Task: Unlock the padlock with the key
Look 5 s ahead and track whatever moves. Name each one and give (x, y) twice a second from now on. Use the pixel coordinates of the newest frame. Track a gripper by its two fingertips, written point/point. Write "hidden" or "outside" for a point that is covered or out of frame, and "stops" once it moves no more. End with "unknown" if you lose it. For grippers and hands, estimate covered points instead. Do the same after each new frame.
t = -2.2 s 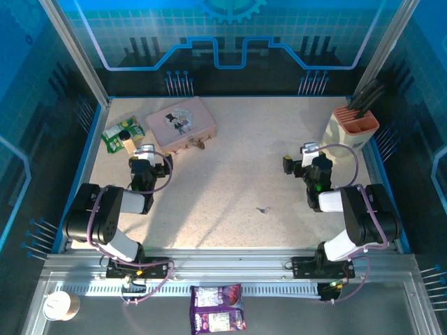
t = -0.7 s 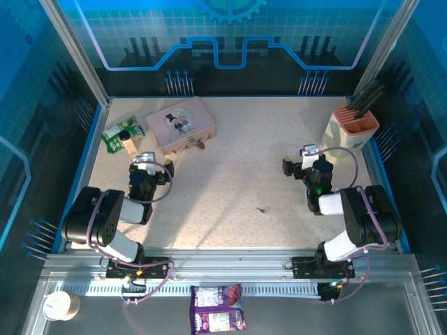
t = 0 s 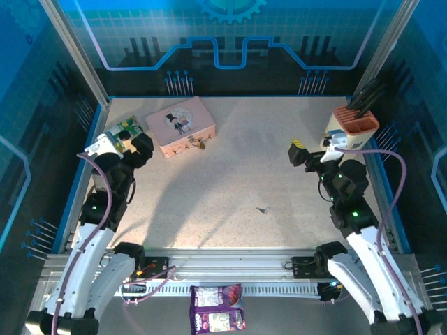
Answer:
robot's left gripper: (121, 149)/(143, 135) (165, 175)/(187, 169) (193, 206)/(215, 203) (194, 214)/(215, 209) (193, 215)/(214, 209) stops
robot's right gripper: (296, 139)/(323, 135) (290, 175)/(313, 176) (269, 209)/(287, 209) (267, 214)/(275, 215) (264, 213)/(269, 214) (265, 213)/(270, 214) (263, 210)/(268, 210) (262, 206)/(268, 207) (262, 209)/(267, 209) stops

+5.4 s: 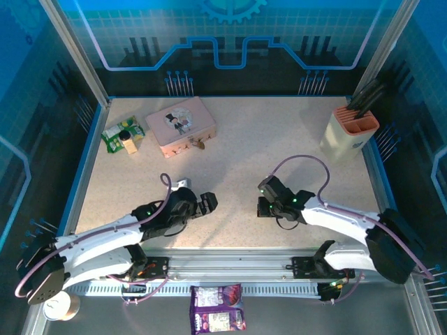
robot's left gripper: (192, 206)/(213, 199) (208, 198)/(227, 190) (225, 191)/(234, 178) (228, 191)/(232, 175) (230, 185)/(232, 170) (230, 183)/(231, 171) (229, 184)/(230, 171) (230, 187)/(232, 171) (231, 187)/(232, 172) stops
robot's right gripper: (262, 207)/(263, 207) (255, 191)/(255, 191) (248, 177)/(249, 177) (235, 174)/(236, 175) (228, 181)/(228, 181) stops

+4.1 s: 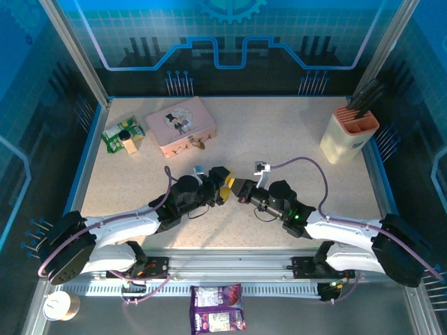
small metal key: (227, 184) (227, 184) (228, 185) (228, 186) (228, 186) (228, 183) (229, 171) (250, 160) (257, 166) stops
robot's left gripper: (231, 186)/(232, 172) (230, 187)/(232, 172) (230, 187)/(232, 175) (229, 186)/(231, 178) (228, 185)/(229, 181) (229, 182)/(229, 182) (224, 164)/(225, 164) (250, 156)/(250, 156) (256, 162)/(257, 162) (259, 162)/(260, 162) (261, 163)/(262, 163)
robot's right gripper: (230, 180)/(231, 180) (231, 182)/(231, 182) (231, 182)/(231, 182) (232, 182)/(232, 182) (231, 183)/(232, 183) (232, 183)/(232, 183) (251, 178)/(256, 180) (258, 171)/(261, 172) (260, 169)/(261, 167) stops

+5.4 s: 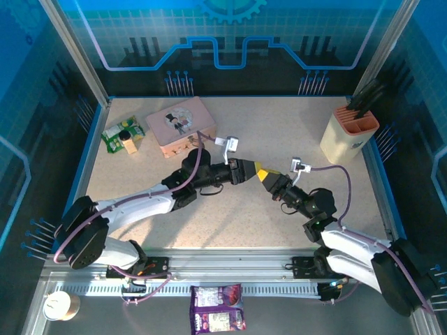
small metal key: (259, 170) (254, 170) (253, 170) (253, 169) (254, 168) (257, 166) (261, 169) (262, 182) (262, 188) (261, 191) (262, 193)
robot's left gripper: (257, 164)/(261, 165) (252, 163)/(255, 163) (252, 163)/(254, 163) (253, 163)/(253, 163) (253, 163)/(253, 163) (249, 162)/(252, 161) (193, 155)/(208, 148) (187, 158)/(204, 150) (191, 148)/(200, 141) (194, 142)/(200, 137) (199, 139)/(200, 139)
robot's right gripper: (259, 170)/(259, 170) (257, 173)/(257, 173) (256, 173)/(256, 173) (255, 171)/(256, 171) (254, 170)/(254, 169) (254, 169)/(254, 169) (265, 172)/(265, 172) (266, 185)/(266, 185) (265, 191)/(266, 191) (265, 193)/(265, 193) (266, 195)/(266, 195)

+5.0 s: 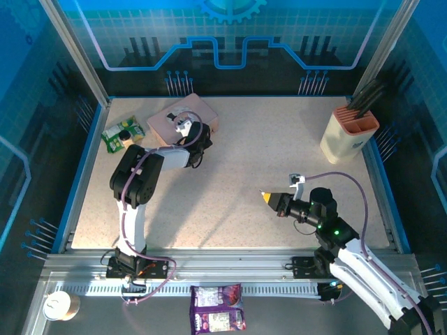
pink tin box: (183, 124) (193, 127) (225, 144) (228, 154) stops
brass padlock: hidden hidden (237, 170) (234, 184) (233, 186) stops
robot's left gripper: (199, 139)/(200, 139) (210, 145)/(210, 144) (234, 169)/(235, 169) (227, 187)/(234, 188) (221, 193)/(232, 193) (228, 186)/(238, 184) (229, 183)/(237, 182) (229, 185)/(234, 184) (227, 188)/(232, 187) stops

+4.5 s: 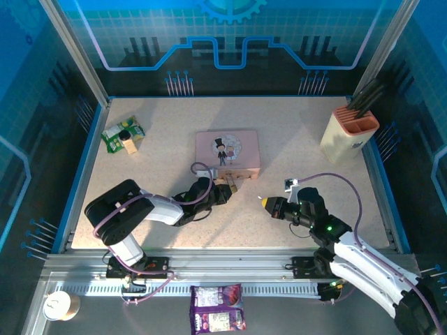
small metal key: (261, 199) (259, 200) (258, 201) (256, 202) (250, 203) (245, 203) (241, 202) stops
robot's right gripper: (264, 201)/(264, 201) (263, 202)/(263, 202) (263, 202)/(263, 202) (257, 204)/(257, 204) (249, 208)/(249, 208) (245, 207)/(246, 207) (243, 203)/(244, 203) stops

